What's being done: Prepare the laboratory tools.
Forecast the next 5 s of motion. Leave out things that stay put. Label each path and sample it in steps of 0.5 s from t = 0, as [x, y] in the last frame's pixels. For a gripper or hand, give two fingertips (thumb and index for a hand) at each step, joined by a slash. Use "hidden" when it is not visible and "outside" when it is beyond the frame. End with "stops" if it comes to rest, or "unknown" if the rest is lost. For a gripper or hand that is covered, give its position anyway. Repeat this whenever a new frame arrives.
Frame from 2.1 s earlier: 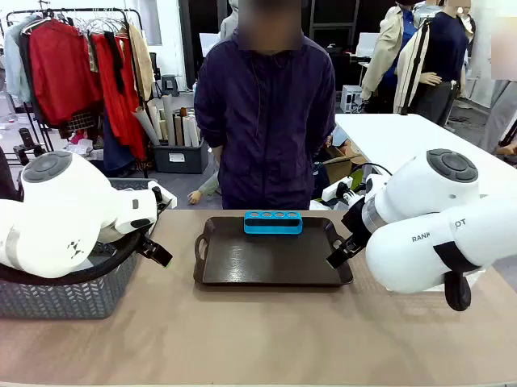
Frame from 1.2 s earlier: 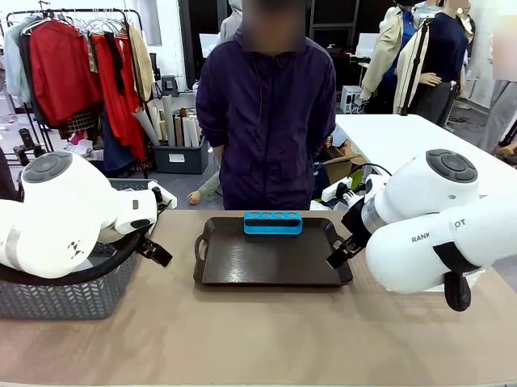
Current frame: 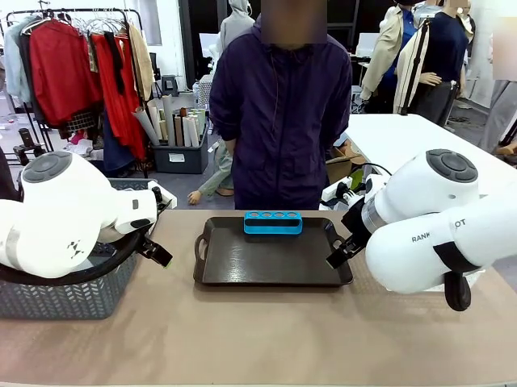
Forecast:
hand on the left: outside outside outside outside outside outside outside [242, 205]/[240, 214] [238, 211]/[235, 221] [235, 214]/[232, 224] [233, 216]/[230, 227]
robot's left gripper: [167, 262]/[142, 246] [173, 266]/[149, 247] [176, 265]/[153, 243] [176, 265]/[154, 244] [176, 265]/[154, 244] [187, 272]/[166, 250] [188, 241]/[173, 221] [185, 227]/[171, 209] [184, 225]/[170, 207] [186, 226]/[173, 207] [196, 193]/[187, 173]
robot's right gripper: [357, 246]/[332, 264] [368, 243]/[344, 264] [372, 244]/[347, 267] [373, 244]/[348, 266] [373, 244]/[348, 266] [357, 250]/[332, 270] [348, 225]/[323, 241] [362, 198]/[340, 210] [367, 195]/[345, 207] [365, 195]/[343, 207] [345, 178]/[323, 187]

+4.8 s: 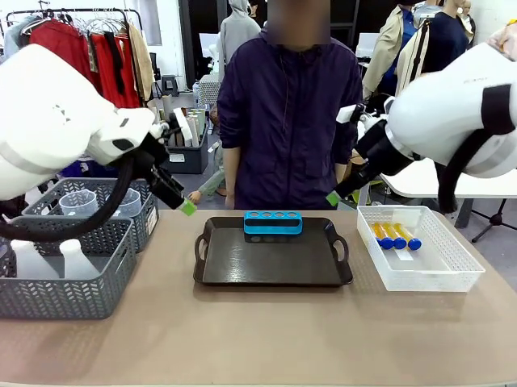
blue-capped test tube of yellow liquid: [407, 236] [407, 236] [407, 236] [407, 236] [407, 236] [407, 236] [407, 236] [359, 187] [311, 137] [279, 87] [270, 37]
hand on the left: [233, 216]/[230, 227] [233, 217]/[230, 227] [233, 217]/[229, 227] [233, 216]/[229, 227] [233, 215]/[229, 226] [233, 214]/[229, 225] [232, 211]/[229, 222] [227, 212]/[225, 222] [223, 212]/[220, 223] [220, 214]/[216, 224] [217, 216]/[214, 226]
hand on the right: [332, 213]/[334, 223] [334, 216]/[337, 225] [335, 216]/[338, 226] [342, 214]/[347, 224] [353, 209]/[360, 217] [387, 189]/[394, 192] [406, 237]/[422, 246] [357, 185]/[367, 185] [308, 133]/[313, 124] [278, 81]/[276, 68] [276, 30]/[265, 20]
robot's left gripper: [192, 210]/[182, 190] [196, 179]/[186, 161] [191, 175]/[181, 157] [190, 170]/[180, 152] [190, 164]/[180, 146] [190, 164]/[180, 146] [190, 164]/[180, 146] [187, 167]/[177, 149] [148, 177]/[134, 161] [111, 184]/[90, 170] [111, 183]/[90, 169]
robot's right gripper: [353, 189]/[332, 201] [345, 158]/[325, 166] [360, 147]/[342, 156] [370, 155]/[353, 165] [373, 160]/[355, 170] stops

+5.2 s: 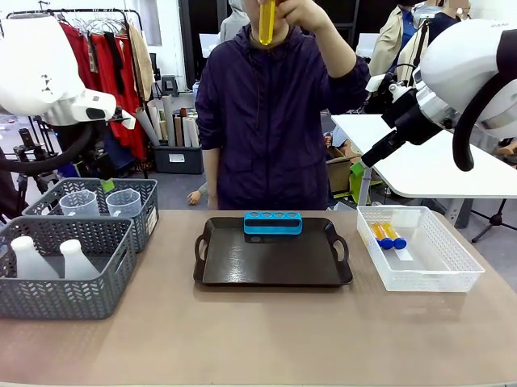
blue-capped test tube of yellow liquid: [267, 17] [261, 13] [269, 59] [285, 139] [294, 199] [292, 214] stops
blue-capped test tube of yellow liquid: [393, 235] [393, 235] [393, 235] [393, 235] [393, 235] [393, 235] [393, 235] [393, 235] [393, 235] [393, 231] [397, 208]
clear plastic measuring jug: [82, 214] [82, 214] [82, 214] [82, 214] [82, 214] [82, 214] [82, 213] [82, 208] [80, 182] [82, 156] [98, 126]
hand on the left: [217, 217]/[213, 227] [217, 218]/[214, 228] [216, 218]/[213, 228] [218, 216]/[215, 226] [223, 210]/[221, 221] [232, 206]/[230, 217] [239, 210]/[236, 220] [237, 213]/[235, 223] [231, 211]/[229, 222] [226, 211]/[224, 221] [226, 212]/[223, 222]
hand on the right: [275, 10]/[260, 0] [269, 4]/[256, 0] [271, 47]/[263, 36] [284, 129]/[280, 118] [295, 190]/[291, 187] [297, 198]/[298, 200] [315, 200]/[321, 207] [339, 216]/[344, 226] [369, 227]/[379, 235] [393, 230]/[408, 236] [394, 207]/[410, 206]
robot's left gripper: [109, 187]/[87, 173] [90, 196]/[63, 185] [82, 205]/[53, 195] [86, 218]/[55, 210] [87, 218]/[56, 214] [87, 221]/[57, 217] [81, 224]/[62, 222] [74, 223]/[69, 222] [70, 208]/[65, 207] [68, 165]/[63, 163] [85, 128]/[80, 126]

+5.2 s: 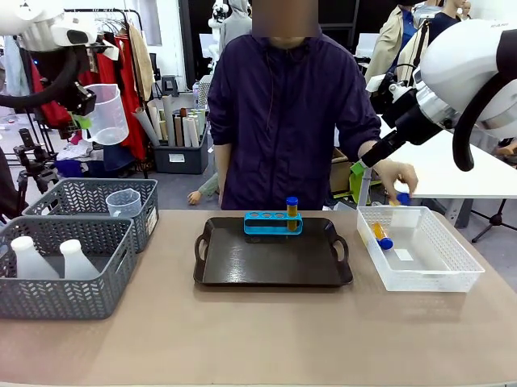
blue-capped test tube of yellow liquid: [399, 199] [335, 116] [291, 55] [281, 19] [278, 8] [275, 7] [273, 13] hidden hidden hidden [279, 211]
clear plastic measuring jug: [104, 114] [111, 121] [153, 129] [214, 146] [269, 177] [275, 183] [288, 199] [298, 218] [302, 232] [296, 226] [289, 220]
hand on the right: [394, 198]/[411, 193] [332, 109]/[343, 104] [294, 47]/[291, 36] [288, 9]/[275, 2] [285, 0]/[272, 0] [283, 0]/[270, 0] [281, 4]/[268, 0] [282, 54]/[273, 47] [284, 131]/[281, 124] [284, 163]/[279, 158] [283, 195]/[277, 193]
robot's left gripper: [88, 126]/[83, 124] [85, 130]/[81, 128] [134, 138]/[131, 136] [197, 148]/[196, 146] [244, 179]/[244, 176] [252, 186]/[252, 183] [261, 196]/[261, 193] [279, 223]/[280, 220] [278, 232]/[278, 229] [274, 225]/[274, 221] [266, 222]/[266, 219]

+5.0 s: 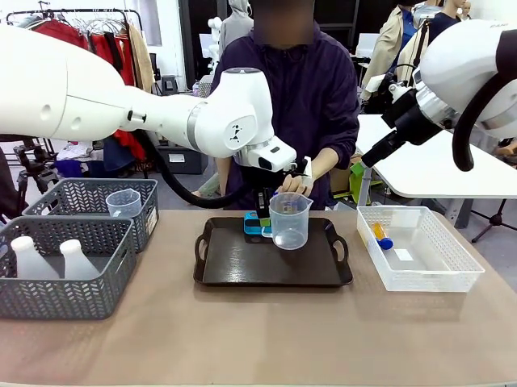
blue-capped test tube of amber liquid: [381, 235] [381, 235] [381, 235] [381, 235] [381, 235] [381, 235] [384, 235] [389, 235] [373, 201] [352, 158] [312, 116]
clear plastic measuring jug: [289, 220] [293, 222] [299, 225] [309, 237] [309, 245] stops
hand on the left: [227, 206]/[225, 216] [234, 207]/[231, 218] [239, 210]/[237, 220] [238, 212]/[235, 222] [233, 212]/[231, 222] [231, 210]/[228, 221] [230, 209]/[227, 220] [229, 208]/[226, 219] [226, 209]/[223, 220] [222, 211]/[220, 222] [217, 213]/[215, 223]
hand on the right: [283, 195]/[277, 193] [314, 203]/[315, 207] [338, 210]/[344, 218] [335, 210]/[339, 219] [327, 204]/[332, 213] [356, 212]/[366, 216] [381, 227]/[395, 229] [385, 237]/[401, 240] [369, 200]/[385, 202] [348, 150]/[363, 151] [306, 104]/[321, 103]
robot's left gripper: [266, 222]/[266, 219] [267, 222]/[267, 219] [277, 226]/[277, 222] [287, 236]/[287, 233] [286, 244]/[286, 240] [283, 245]/[284, 233] [281, 239]/[283, 219] [270, 230]/[270, 208] [238, 205]/[233, 183] [210, 189]/[194, 170] [216, 195]/[200, 175]

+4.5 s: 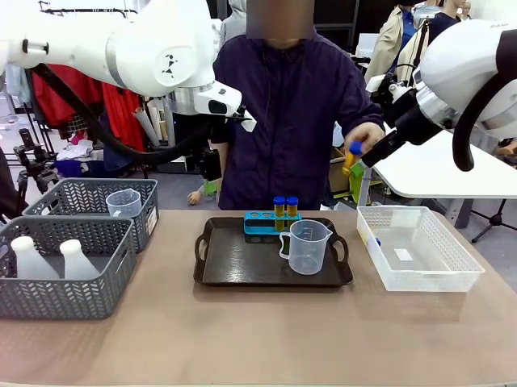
blue-capped test tube of amber liquid: [352, 158] [312, 116] [284, 70] [274, 25] [270, 4] hidden hidden [265, 31] [264, 109] [263, 187] [265, 198]
white capped conical flask: [35, 268] [35, 268] [35, 268] [35, 268] [35, 268] [35, 268] [35, 268] [35, 268] [36, 268] [36, 268] [25, 255]
hand on the right: [348, 150]/[363, 151] [306, 104]/[321, 103] [278, 56]/[289, 51] [271, 15]/[277, 10] [269, 0]/[275, 0] outside outside [265, 19]/[268, 16] [263, 98]/[262, 95] [261, 177]/[255, 173] [286, 189]/[286, 188]
robot's left gripper: [210, 189]/[194, 170] [216, 195]/[200, 175] [165, 191]/[137, 179] [101, 206]/[68, 199] [58, 233]/[21, 229] [55, 238]/[18, 235] [55, 238]/[18, 235] [51, 233]/[12, 231] [49, 244]/[10, 243] [39, 247]/[19, 246] [26, 251]/[8, 250]

